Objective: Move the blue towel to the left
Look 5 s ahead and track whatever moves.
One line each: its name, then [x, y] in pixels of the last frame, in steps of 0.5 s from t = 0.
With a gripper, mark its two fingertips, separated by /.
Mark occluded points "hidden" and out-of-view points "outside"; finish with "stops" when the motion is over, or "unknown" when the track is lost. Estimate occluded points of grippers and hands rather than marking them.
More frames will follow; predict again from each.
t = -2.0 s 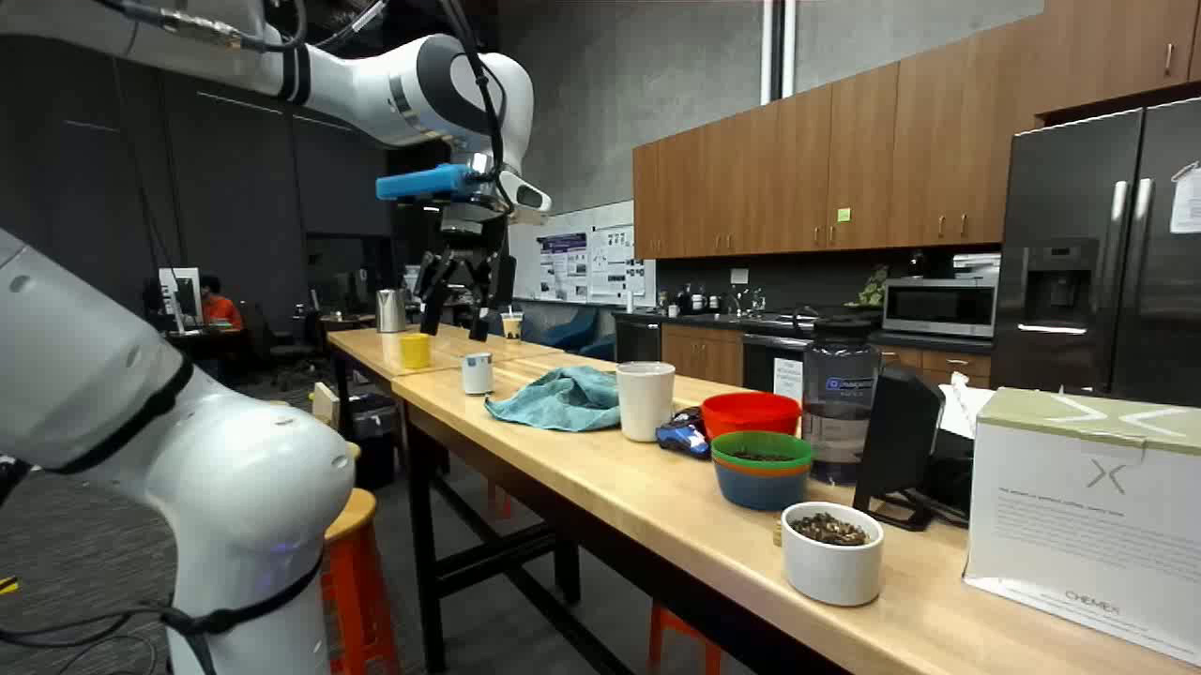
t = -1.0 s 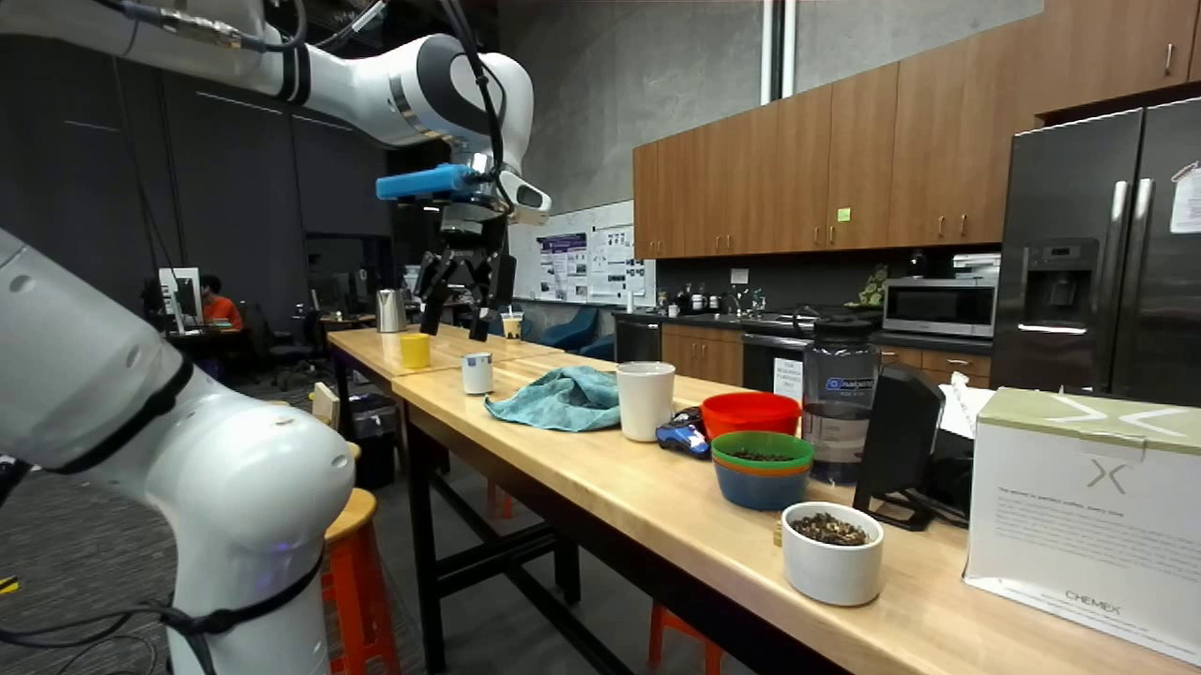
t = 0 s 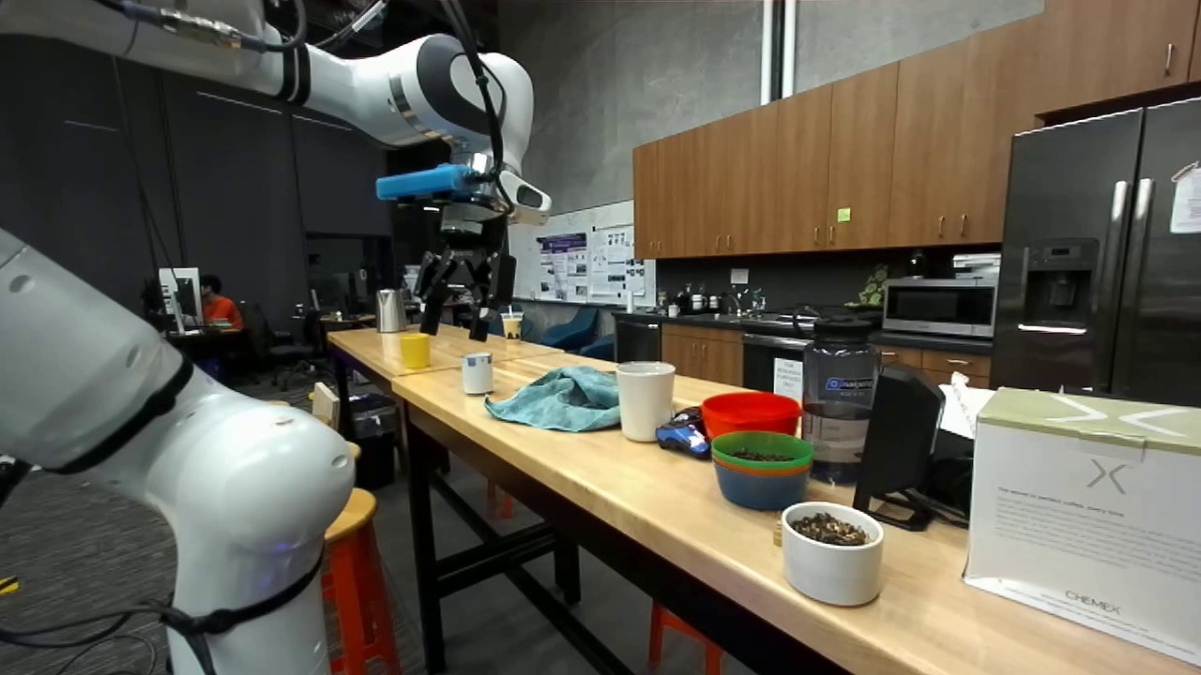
gripper: [477, 344]/[431, 337] [477, 345]/[431, 339] [478, 350]/[431, 344] [467, 346]/[417, 342] [453, 359]/[401, 357] [425, 387]/[371, 391] [412, 398]/[357, 410] [419, 394]/[364, 409] [427, 392]/[373, 409] [480, 349]/[438, 373] [474, 347]/[434, 369]

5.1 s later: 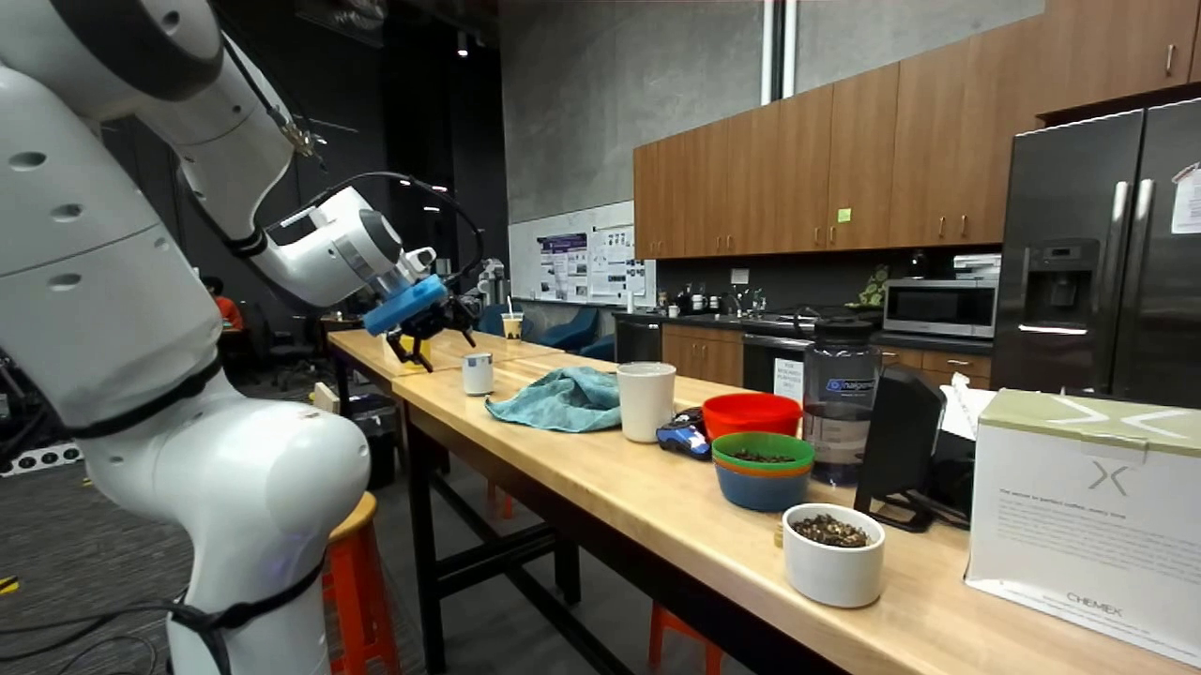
gripper: [474, 346]/[436, 369] [484, 340]/[450, 367] [483, 355]/[448, 382] [482, 355]/[447, 382] [484, 361]/[450, 388] [494, 354]/[464, 383] [490, 362]/[461, 391] [493, 366]/[466, 396] [493, 377]/[467, 408] [499, 376]/[473, 407] [503, 372]/[482, 399]

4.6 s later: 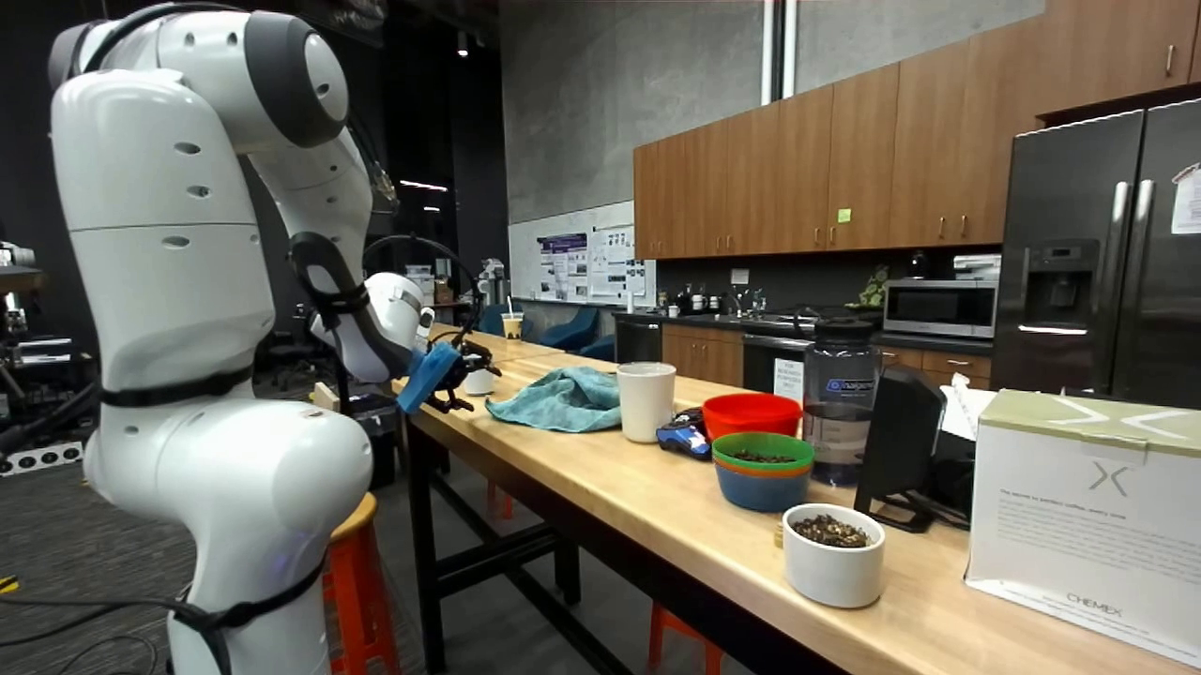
gripper: [501, 373]/[476, 404] [502, 374]/[484, 398] [496, 388]/[492, 394] [498, 384]/[498, 384] [506, 346]/[506, 347] [498, 369]/[497, 369] [502, 381]/[494, 389] [502, 372]/[478, 394] [499, 372]/[467, 400] [497, 383]/[466, 412] [495, 385]/[464, 414]

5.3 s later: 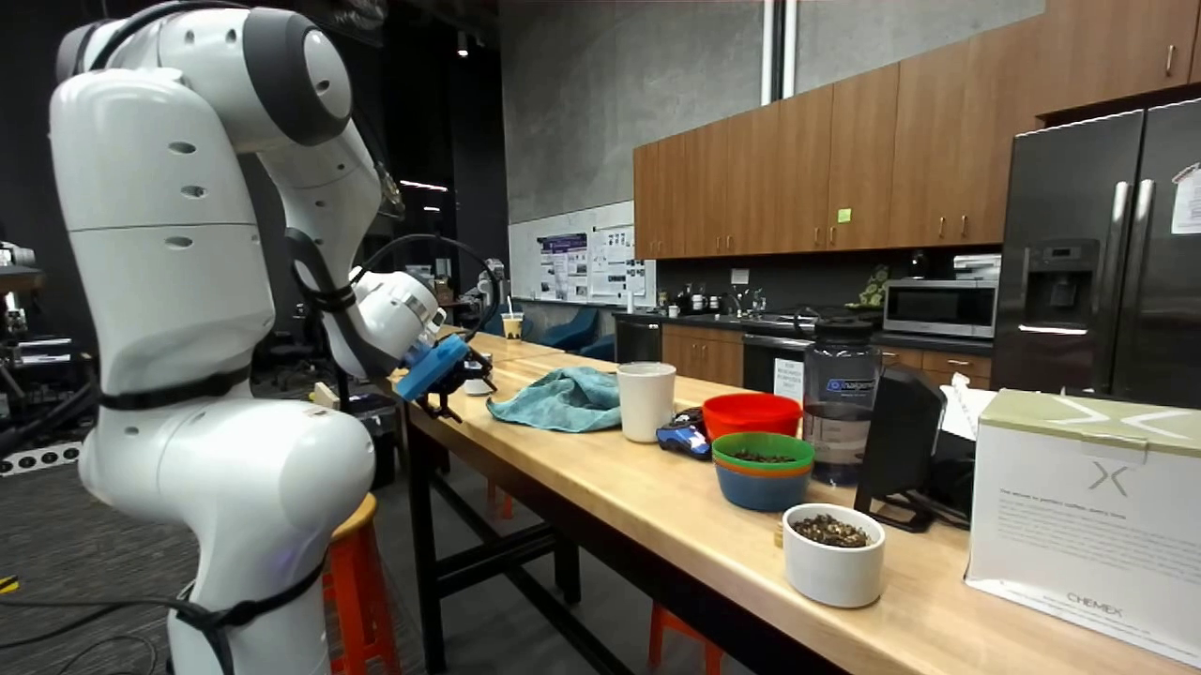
blue towel: [561, 399] [561, 399] [561, 399] [561, 399] [561, 399] [561, 399] [562, 399] [567, 399] [565, 393] [549, 394] [532, 396]
gripper: [495, 389]/[464, 417] [499, 382]/[470, 412] [502, 375]/[474, 406] [510, 377]/[487, 410] [507, 381]/[487, 410] [499, 395]/[488, 411] [492, 408]/[491, 409] [510, 394]/[510, 394] [507, 368]/[506, 369] [476, 371]/[476, 372] [448, 376]/[447, 376]

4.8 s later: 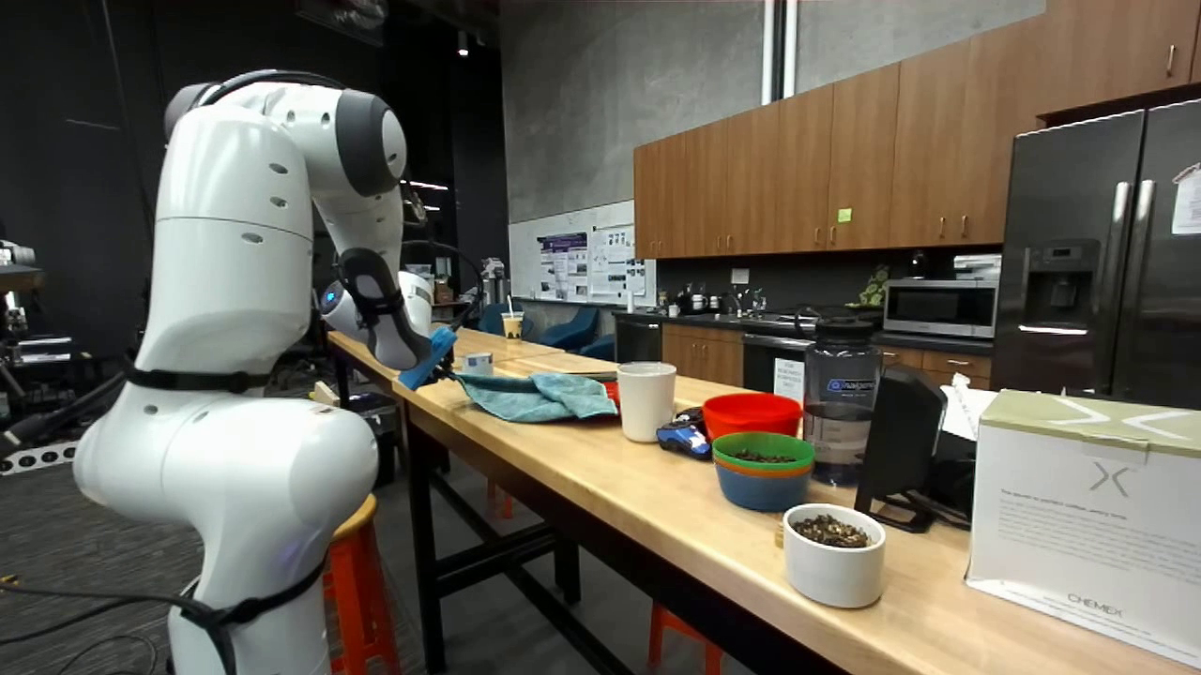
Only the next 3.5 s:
gripper: [455, 375]/[455, 376] [443, 377]/[443, 378] [457, 382]/[449, 391] [496, 367]/[475, 392] [539, 339]/[512, 366] [582, 303]/[552, 328] [598, 289]/[566, 315] [618, 264]/[586, 292]

